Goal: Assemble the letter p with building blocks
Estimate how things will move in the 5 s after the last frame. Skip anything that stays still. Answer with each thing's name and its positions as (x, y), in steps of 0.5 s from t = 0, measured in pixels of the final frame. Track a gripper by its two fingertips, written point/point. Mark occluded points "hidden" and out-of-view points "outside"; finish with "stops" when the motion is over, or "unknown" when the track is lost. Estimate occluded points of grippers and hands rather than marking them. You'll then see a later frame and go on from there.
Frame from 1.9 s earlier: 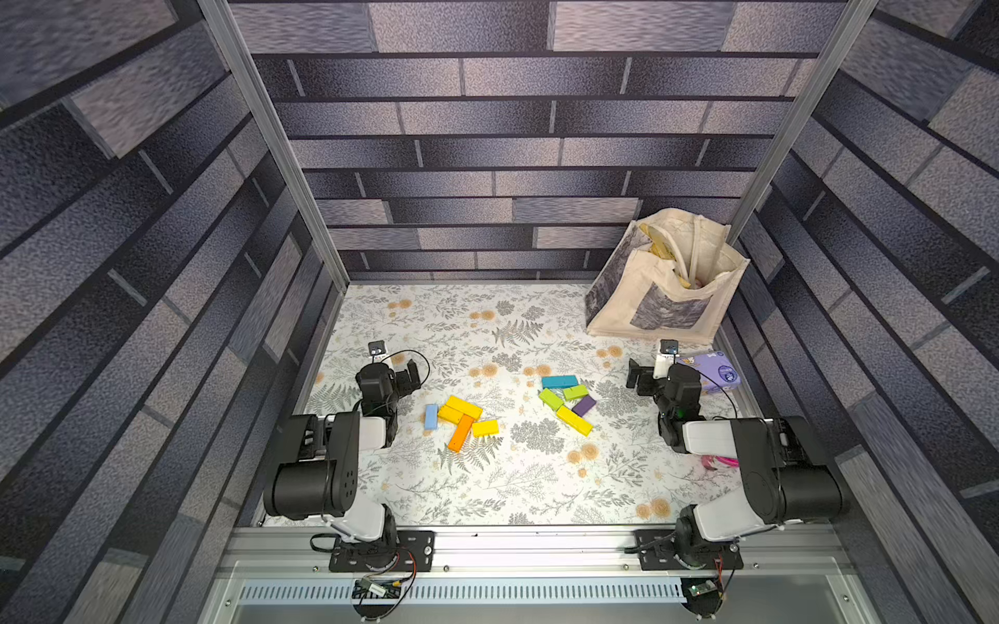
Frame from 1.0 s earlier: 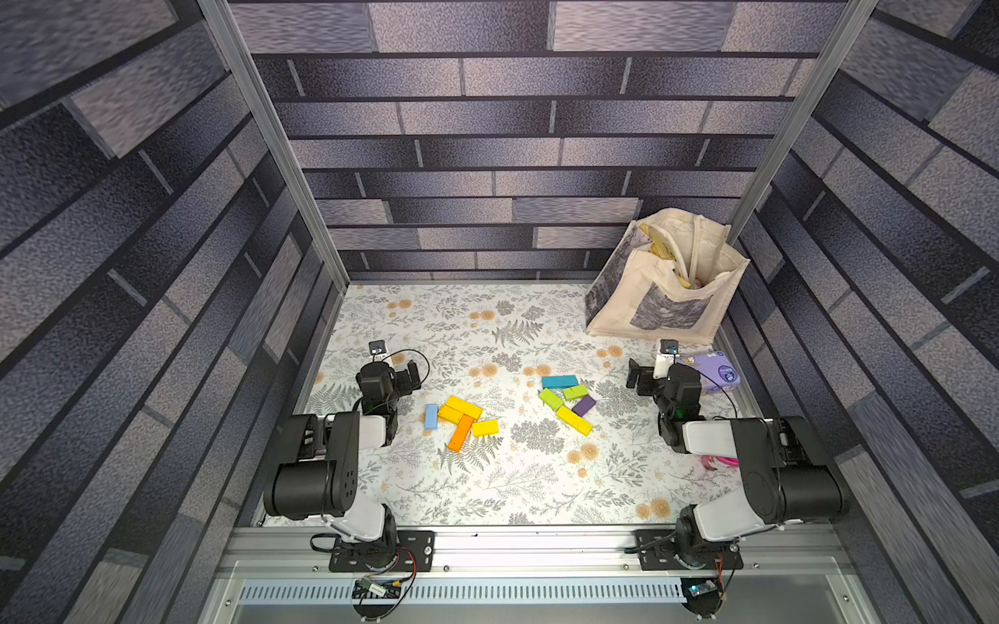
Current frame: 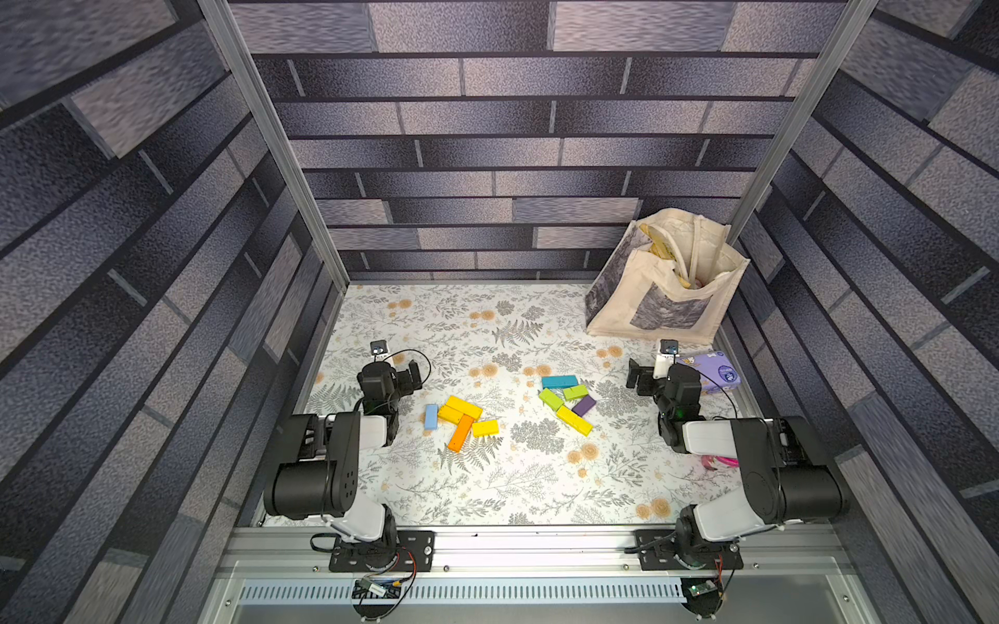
robot's left gripper: (376, 369)/(411, 363) (396, 340)/(433, 339) (478, 336)/(509, 335) (488, 357)/(518, 353) (509, 364)/(522, 362) (536, 378)/(536, 378) (534, 389)/(534, 389) (533, 386)/(533, 386) (535, 384)/(535, 384) (532, 374)/(532, 374) (525, 368)/(530, 366)
robot's right gripper: (632, 360)/(668, 362) (632, 360)/(668, 362) (632, 360)/(668, 362) (635, 326)/(666, 329) (608, 350)/(608, 350) (590, 371)/(591, 371) (580, 382)/(581, 382) (573, 381)/(573, 381) (569, 381)/(569, 381) (565, 371)/(565, 371) (568, 365)/(580, 370)

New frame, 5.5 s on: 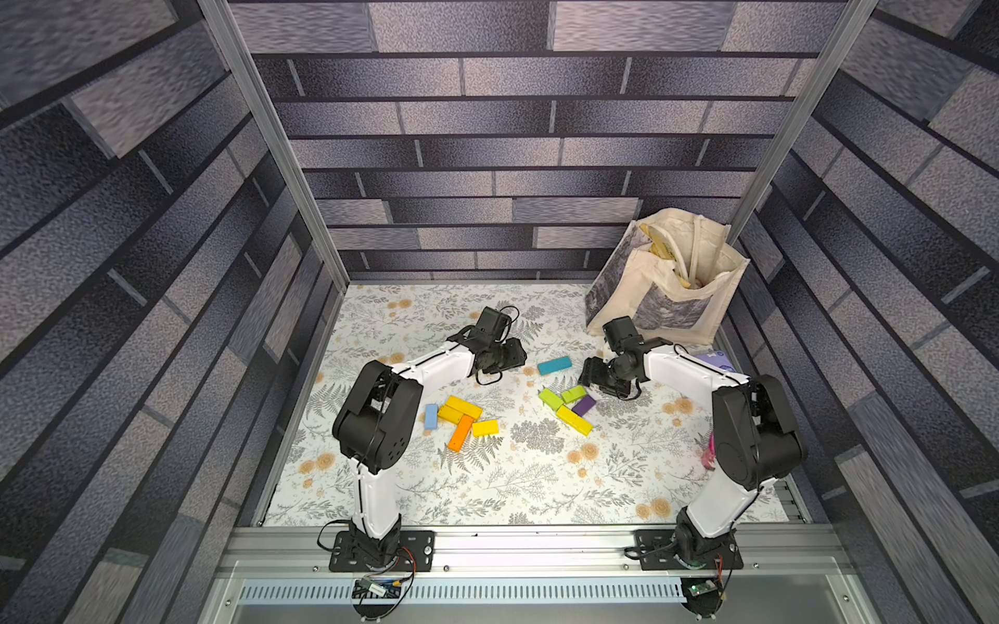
robot's left gripper: (509, 361)/(526, 356) (514, 366)/(530, 362) (515, 368)/(532, 364) (513, 367)/(530, 363) (512, 366)/(529, 363) (513, 370)/(530, 367) (523, 374)/(536, 371) (534, 373)/(534, 373) stops
robot's right gripper: (579, 382)/(602, 390) (569, 391)/(591, 401) (553, 387)/(575, 395) (554, 385)/(575, 390) (552, 383)/(573, 388) (564, 390)/(585, 394) (577, 381)/(590, 383) (585, 361)/(586, 361) (573, 357)/(573, 357) stops

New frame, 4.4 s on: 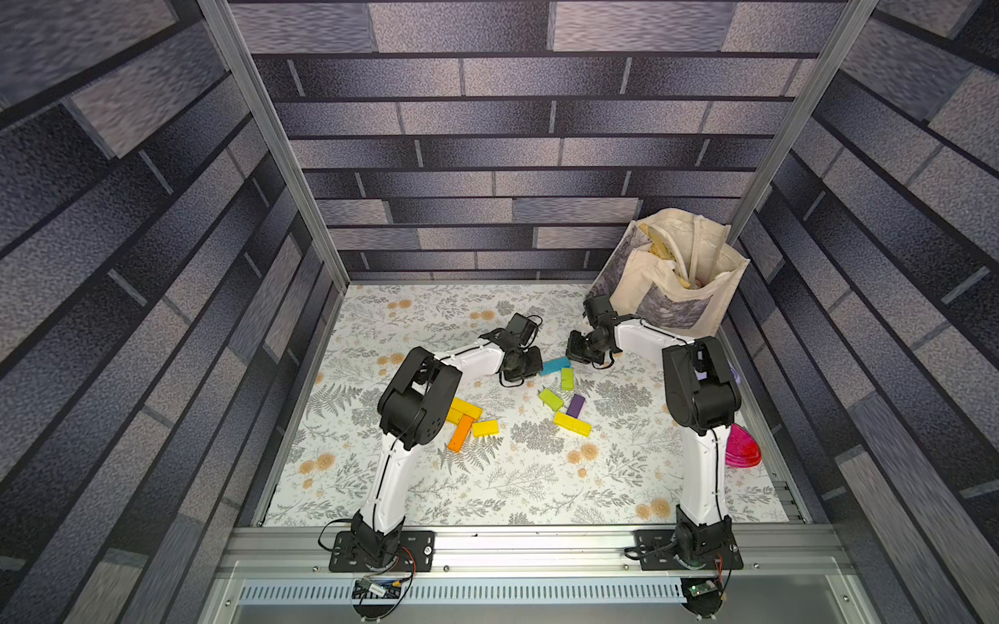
robot's left gripper: (536, 371)/(537, 371) (534, 369)/(534, 369) (527, 368)/(528, 368) (546, 370)/(546, 370) (552, 382)/(553, 382) stops
robot's right gripper: (568, 358)/(568, 358) (568, 362)/(569, 362) (573, 366)/(573, 366) (577, 375)/(577, 375) (574, 375)/(574, 375) (572, 375)/(573, 375) (576, 382)/(576, 382) (578, 398)/(578, 398) (572, 398)/(573, 398) stops

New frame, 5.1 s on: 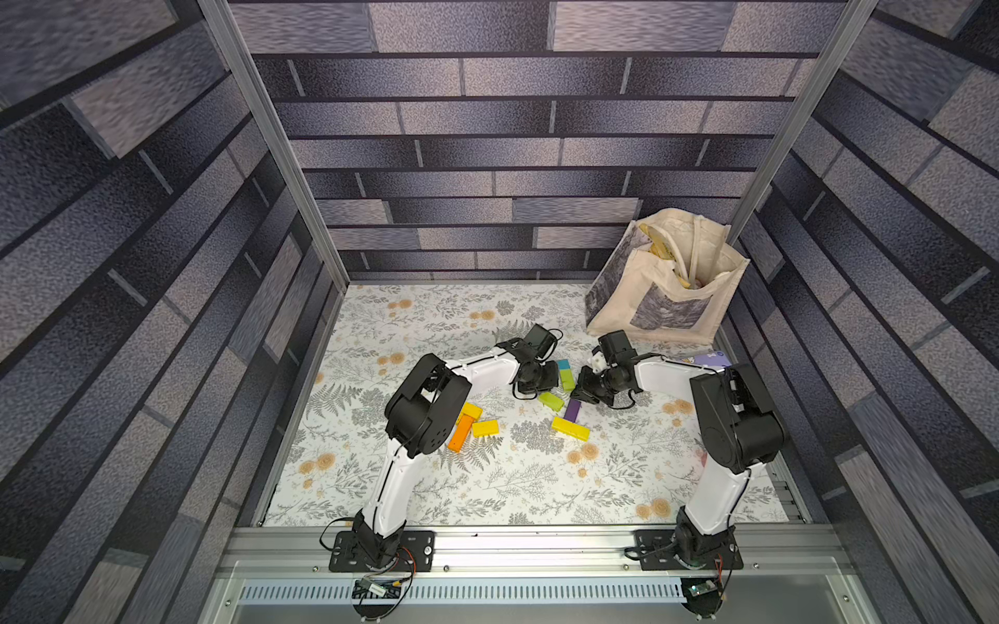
robot's left gripper: (551, 385)/(551, 385) (518, 371)/(535, 367) (481, 373)/(498, 365) (479, 374)/(495, 366) (479, 375)/(495, 367) (487, 373)/(503, 366) (491, 376)/(508, 368) (492, 375)/(509, 368) (506, 381)/(520, 376) (527, 385)/(528, 385) (530, 390)/(530, 390)
robot's right gripper: (570, 396)/(571, 397) (551, 392)/(568, 390) (539, 400)/(556, 390) (542, 407)/(559, 396) (542, 406)/(551, 400) (540, 386)/(551, 384) (542, 396)/(553, 394) (537, 389)/(554, 387) (549, 378)/(564, 380) (548, 408)/(549, 408) (549, 401)/(549, 401)

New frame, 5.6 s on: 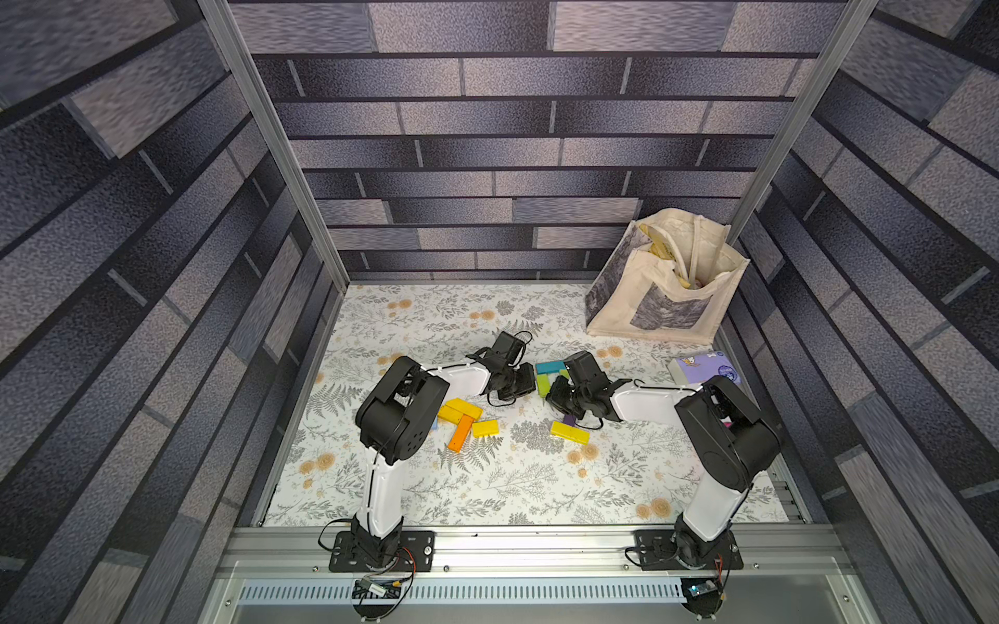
robot's right gripper: (549, 399)/(549, 399) (550, 398)/(550, 398) (550, 398)/(550, 398) (550, 398)/(550, 398) (551, 397)/(551, 397) (551, 397)/(551, 397) (555, 399)/(555, 399) (570, 389)/(589, 394) (574, 417)/(597, 422) (561, 414)/(584, 417) (565, 423)/(583, 424)

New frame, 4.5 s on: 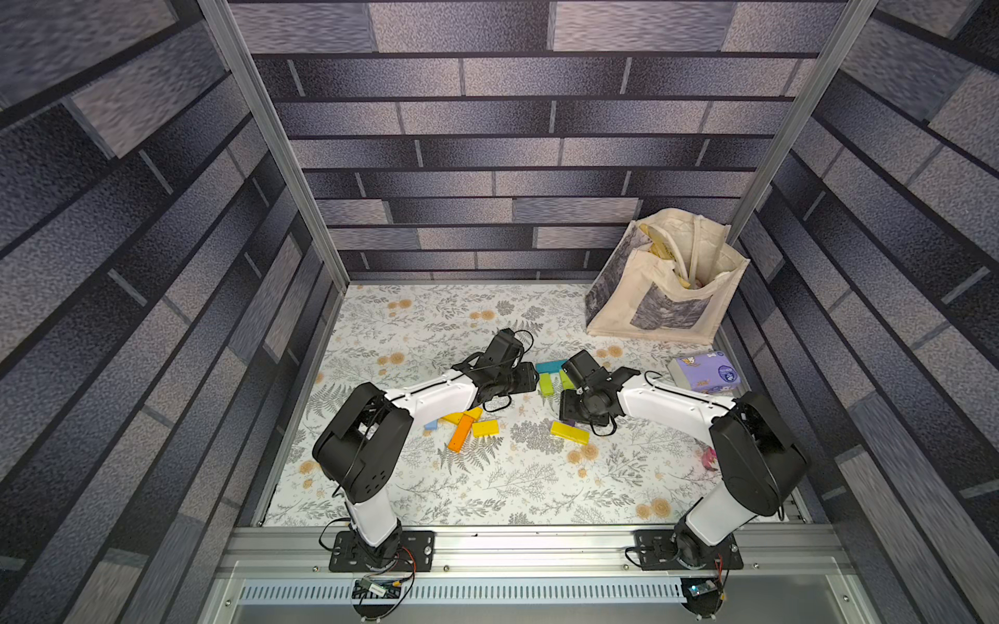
robot's left gripper: (521, 380)/(538, 377) (520, 381)/(537, 378) (519, 382)/(536, 379) (512, 377)/(530, 374) (501, 385)/(519, 381) (503, 386)/(521, 383) (507, 387)/(524, 384) (532, 400)/(536, 401) (550, 410)/(550, 410) stops
robot's right gripper: (561, 414)/(584, 417) (565, 423)/(583, 424) (575, 408)/(586, 406) (563, 413)/(569, 403) (572, 432)/(575, 421) (571, 425)/(574, 414) (577, 424)/(588, 401) (585, 409)/(591, 409) (588, 421)/(588, 421) (582, 418)/(582, 418) (578, 412)/(578, 412)

